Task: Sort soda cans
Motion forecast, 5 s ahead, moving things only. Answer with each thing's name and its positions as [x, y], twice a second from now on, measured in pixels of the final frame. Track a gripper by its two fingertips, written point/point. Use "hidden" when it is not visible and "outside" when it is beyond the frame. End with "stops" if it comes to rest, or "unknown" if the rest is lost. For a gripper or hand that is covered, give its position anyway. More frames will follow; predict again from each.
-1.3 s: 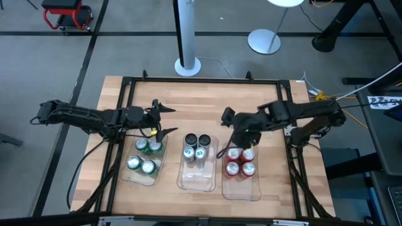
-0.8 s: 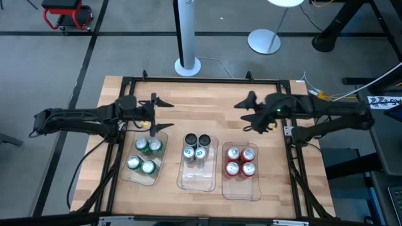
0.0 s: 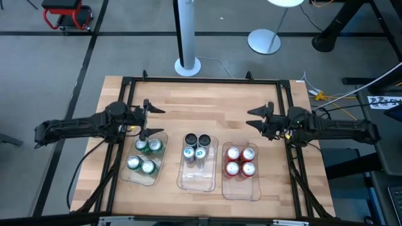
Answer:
robot's left gripper: [166, 113]/[165, 129] [165, 112]/[165, 128] [163, 114]/[163, 129] [160, 112]/[161, 127] [160, 112]/[161, 127] [160, 113]/[161, 125] [160, 118]/[160, 120] stops
robot's right gripper: [246, 122]/[247, 112] [246, 124]/[246, 114] [246, 124]/[247, 115] [248, 128]/[251, 118] [250, 131]/[252, 120] [250, 129]/[252, 122] [251, 125]/[251, 125] stops

